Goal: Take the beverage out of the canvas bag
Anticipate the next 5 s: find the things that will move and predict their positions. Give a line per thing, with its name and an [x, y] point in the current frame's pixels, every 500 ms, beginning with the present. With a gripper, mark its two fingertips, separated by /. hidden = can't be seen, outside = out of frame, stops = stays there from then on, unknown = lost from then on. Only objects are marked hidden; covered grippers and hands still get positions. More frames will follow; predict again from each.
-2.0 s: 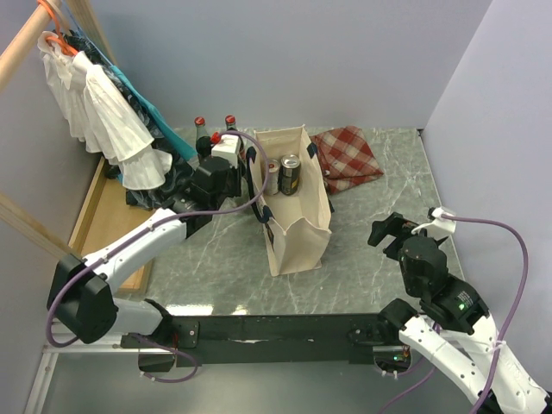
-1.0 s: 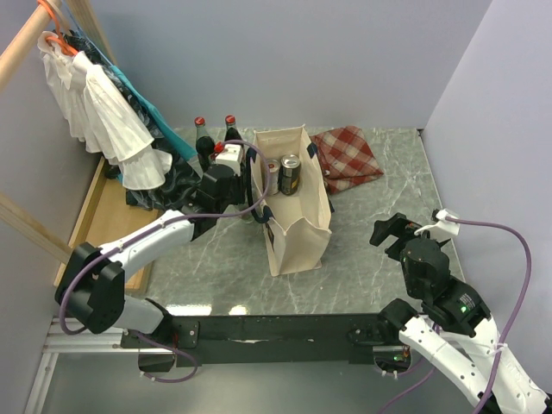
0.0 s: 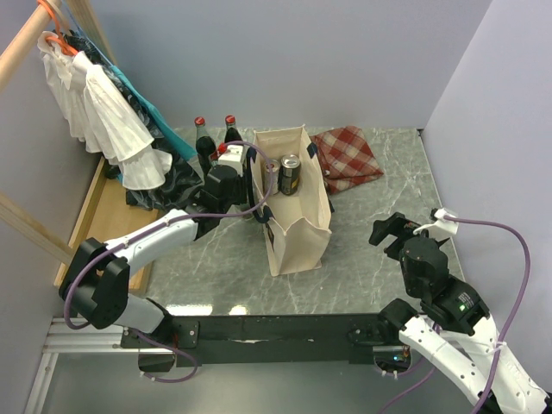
robot's left gripper: [238, 184]/[246, 185] [237, 184]/[247, 186] [239, 174]/[252, 176] [231, 164]/[255, 166] [231, 129]/[263, 135] [271, 123]/[298, 137] [284, 132]/[307, 147] [287, 152]/[309, 164] [285, 153]/[307, 164] stops

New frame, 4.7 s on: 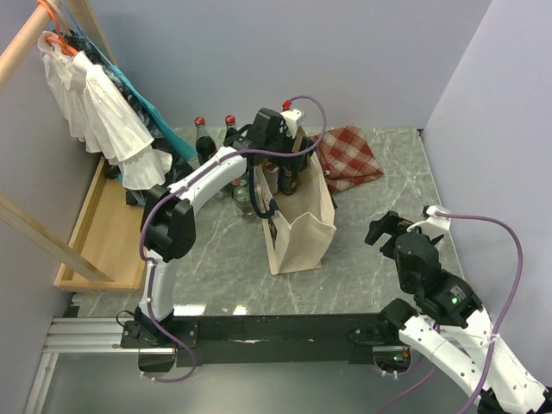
robot's left gripper: [283, 156]/[305, 166] [283, 156]/[305, 167] [283, 157]/[305, 167] [285, 159]/[307, 169] [285, 160]/[307, 171] [286, 166]/[308, 177] [287, 167]/[304, 175] [288, 168]/[302, 175] [287, 169]/[302, 176] [288, 167]/[303, 174] [290, 164]/[304, 171]

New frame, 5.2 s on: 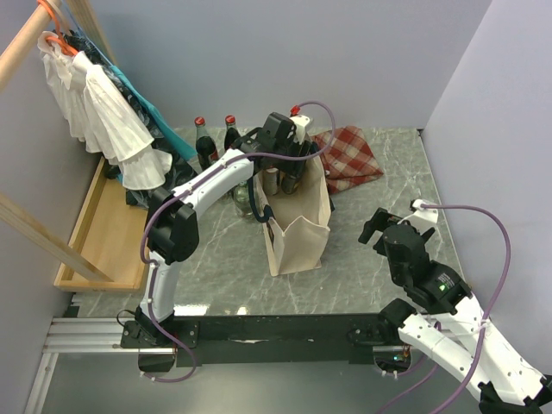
black and yellow can: [292, 174] [294, 167] [295, 166] [296, 166] [297, 165] [298, 166] [295, 164] [290, 159] [286, 153] [274, 147] [254, 142]
robot's left gripper: [290, 163]/[304, 171] [290, 155]/[305, 162] [288, 153]/[304, 158] [288, 151]/[303, 155] [292, 148]/[307, 153] [291, 149]/[306, 155] [290, 147]/[304, 154] [283, 141]/[299, 148] [281, 136]/[297, 143] [270, 130]/[287, 138] [236, 118]/[255, 124]

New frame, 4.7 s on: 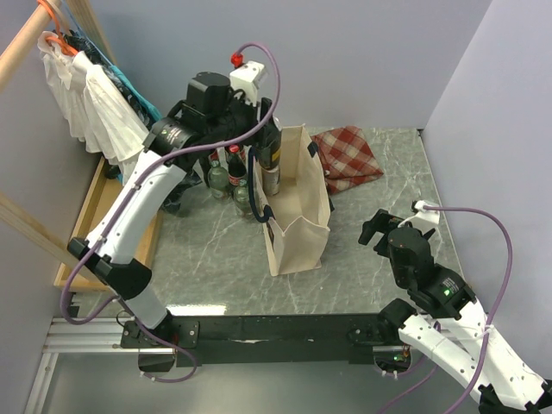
black and yellow can: [269, 144] [245, 141] [223, 148] [215, 164] [214, 175] [215, 184] [217, 194] [219, 194] [221, 196] [224, 197] [226, 198]
robot's left gripper: [261, 126]/[279, 133] [227, 118]/[247, 123] [209, 132]/[230, 135] [202, 150]/[222, 150] [201, 162]/[220, 161] [202, 174]/[220, 172] [204, 184]/[221, 181] [205, 185]/[222, 182] [208, 187]/[225, 184] [210, 189]/[227, 186] [213, 189]/[230, 187]

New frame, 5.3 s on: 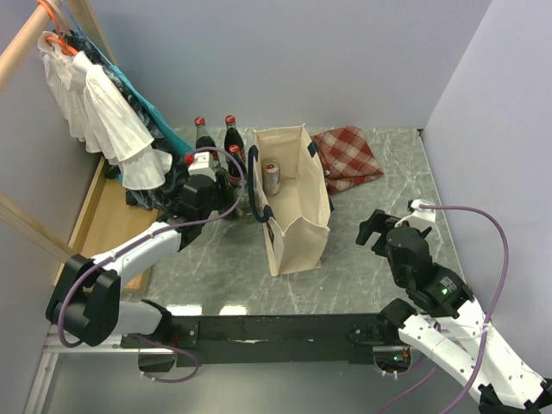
robot's left gripper: [214, 191]/[231, 189] [215, 191]/[232, 189] [216, 192]/[232, 190] [214, 194]/[233, 192] [211, 189]/[233, 186] [207, 182]/[232, 179] [204, 162]/[232, 159] [218, 144]/[248, 144] [243, 134]/[271, 140] [272, 148]/[295, 159] [273, 164]/[296, 175]

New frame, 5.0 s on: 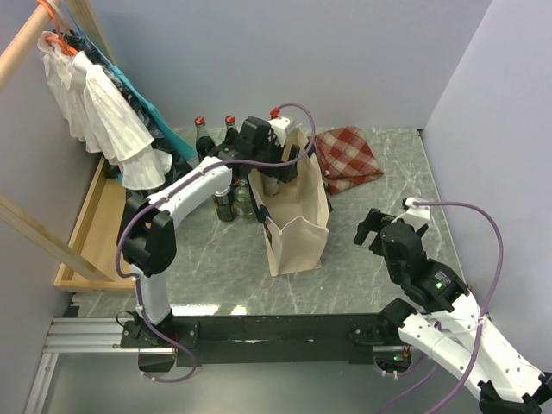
robot's left gripper: [273, 164]/[296, 175] [266, 159]/[291, 169] [266, 162]/[291, 172] [262, 161]/[288, 171] [265, 161]/[290, 172] [265, 161]/[290, 172] [263, 162]/[289, 171] [263, 163]/[289, 171] [266, 163]/[282, 168] [263, 163]/[289, 170] [260, 165]/[286, 171]

